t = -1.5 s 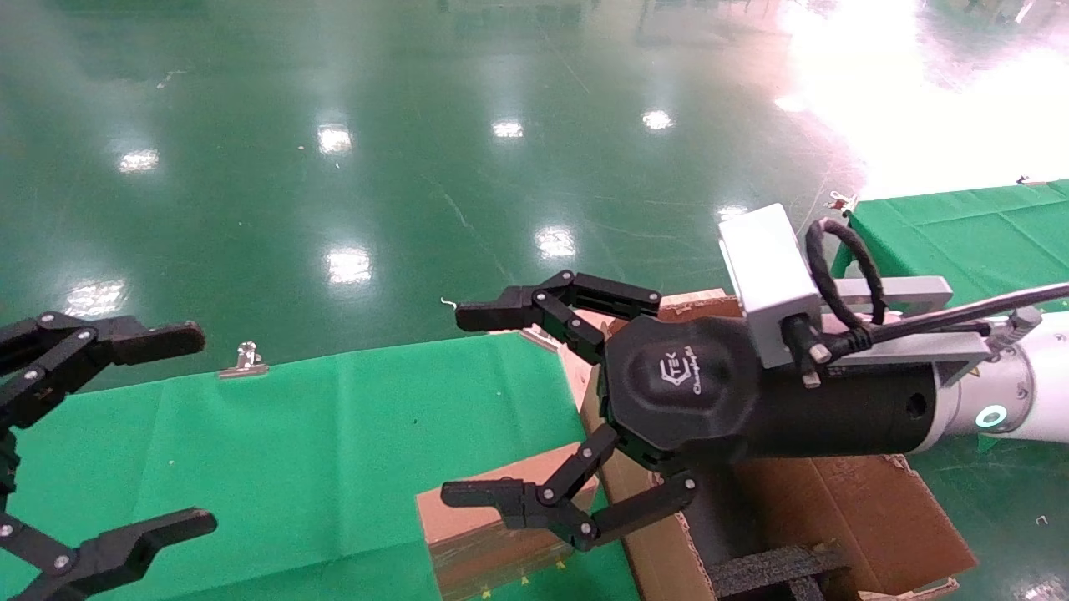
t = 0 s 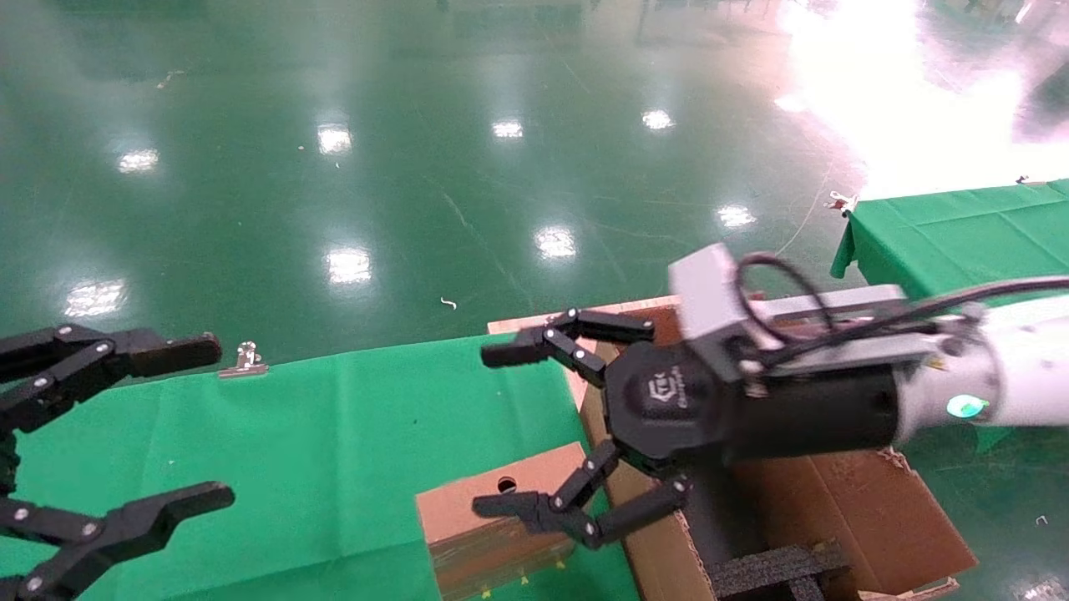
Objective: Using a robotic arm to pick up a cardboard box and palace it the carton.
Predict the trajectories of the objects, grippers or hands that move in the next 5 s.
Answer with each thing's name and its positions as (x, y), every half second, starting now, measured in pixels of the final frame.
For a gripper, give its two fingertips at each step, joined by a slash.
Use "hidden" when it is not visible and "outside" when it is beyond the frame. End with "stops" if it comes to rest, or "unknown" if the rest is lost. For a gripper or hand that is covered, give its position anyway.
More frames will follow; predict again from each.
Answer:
small brown cardboard box: (508, 523) (508, 523) (508, 523) (508, 523) (508, 524) (506, 473) (503, 409) (500, 345) (557, 256) (725, 304) (828, 402)
robot's left gripper: (80, 537)/(77, 386) (105, 492)/(101, 412) (113, 460)/(111, 437) (113, 453)/(112, 444) (112, 460)/(111, 436) (103, 496)/(99, 408) (78, 538)/(75, 385) (64, 555)/(62, 377) stops
robot's right gripper: (483, 500)/(487, 386) (514, 518)/(506, 431) (542, 539)/(515, 462) (553, 545)/(515, 476) (551, 545)/(513, 478) (543, 540)/(516, 490) (527, 516)/(513, 490) (522, 359)/(512, 335) (582, 231)/(574, 205) (751, 278)/(746, 255) (848, 383)/(843, 361)

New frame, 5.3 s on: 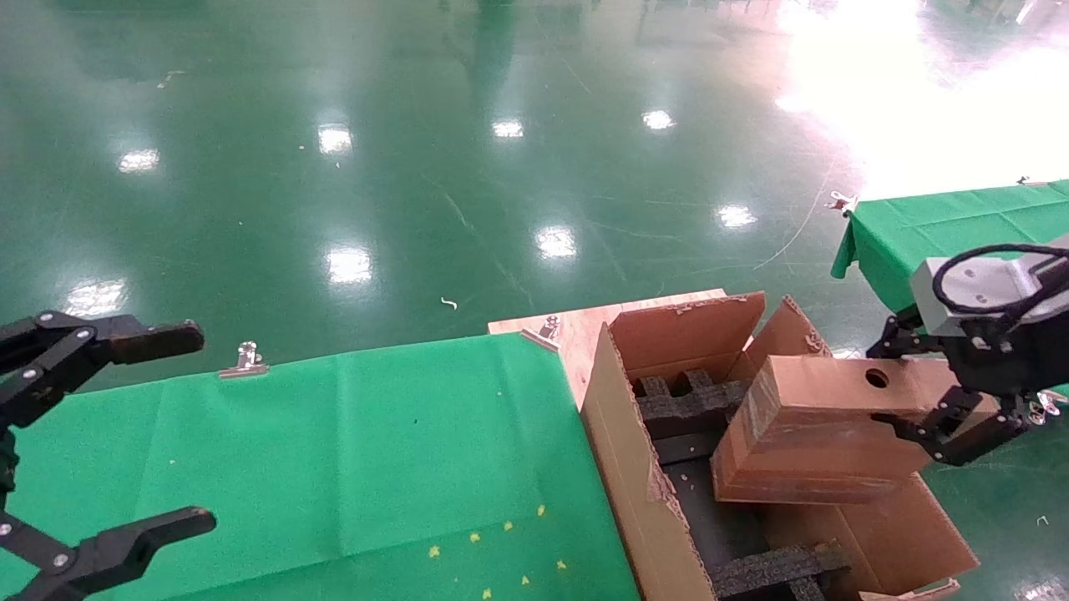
small brown cardboard box: (840, 429) (793, 411) (812, 427) (826, 440) (832, 423) (839, 442) (858, 438) (851, 439) (838, 442) (824, 449) (812, 461)
robot's right gripper: (864, 405)/(858, 384) (831, 402)/(832, 385) (835, 418)/(844, 407) (843, 411)/(853, 402) (846, 402)/(859, 395) (848, 420)/(862, 415) (865, 414)/(880, 410) (863, 413)/(878, 408) (842, 418)/(857, 414) (829, 425)/(843, 421) (815, 447)/(829, 444)

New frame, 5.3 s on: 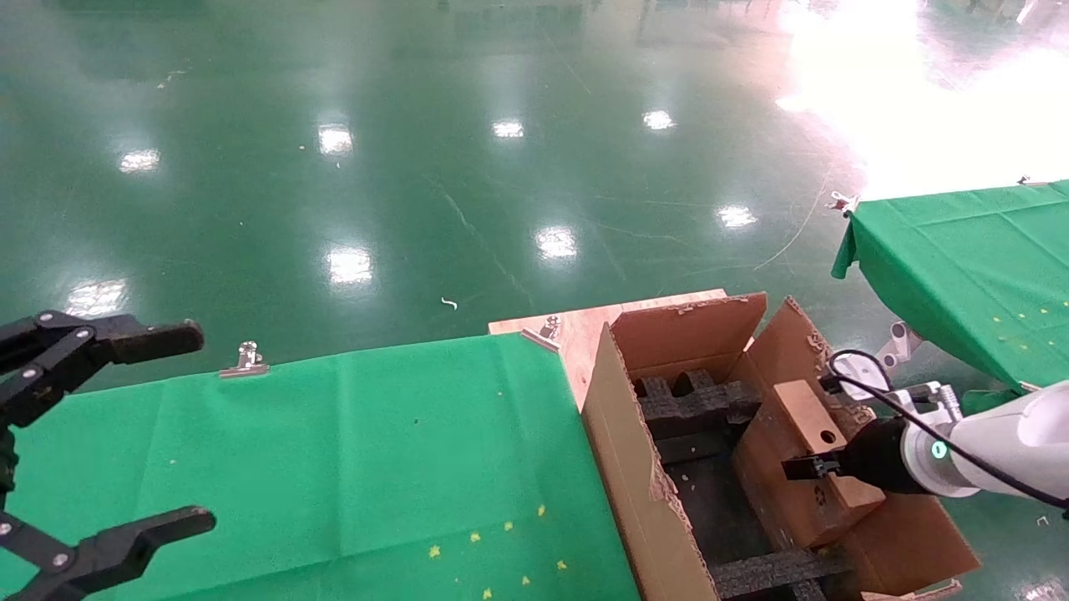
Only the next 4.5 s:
small brown cardboard box: (807, 466) (798, 477) (795, 486) (795, 484) (762, 489) stops
robot's right gripper: (808, 461)/(822, 458) (797, 484)/(810, 480) (790, 496)/(803, 493) (789, 491)/(809, 487) (780, 454)/(819, 445) (690, 326)/(741, 318) (630, 247)/(683, 244) (606, 279)/(659, 270) (545, 342)/(595, 321) (469, 398)/(510, 349)

